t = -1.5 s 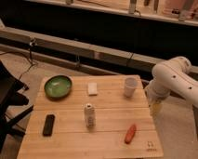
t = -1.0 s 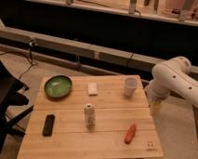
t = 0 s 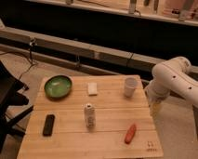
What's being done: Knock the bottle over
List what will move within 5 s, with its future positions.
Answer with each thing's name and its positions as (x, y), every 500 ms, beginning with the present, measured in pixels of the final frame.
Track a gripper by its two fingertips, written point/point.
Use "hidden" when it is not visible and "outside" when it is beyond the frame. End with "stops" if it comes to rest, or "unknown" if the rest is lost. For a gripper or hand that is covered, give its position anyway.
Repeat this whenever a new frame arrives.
robot's right gripper: (153, 115)/(147, 93) (153, 115)/(147, 93) (152, 116)/(146, 93) (150, 116)/(144, 93) (150, 116)/(143, 93) (149, 116)/(142, 93) (147, 116)/(140, 93) (146, 116)/(139, 93) (145, 116)/(137, 94) (142, 116)/(135, 95) (137, 113)/(132, 99)

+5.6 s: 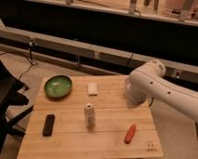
white plastic bottle: (90, 116) (90, 116) (90, 116) (90, 116) (90, 116) (90, 116) (90, 116) (90, 116) (89, 116) (88, 117) (86, 117)
robot's right gripper: (130, 109)/(128, 103) (127, 109)/(124, 103) (122, 109)/(119, 103) (118, 110)/(114, 104) (113, 110)/(110, 105) (109, 111)/(105, 106) (104, 112)/(100, 106) (101, 113)/(97, 108) (98, 114)/(94, 109) (95, 116)/(91, 111) (93, 117)/(89, 113)

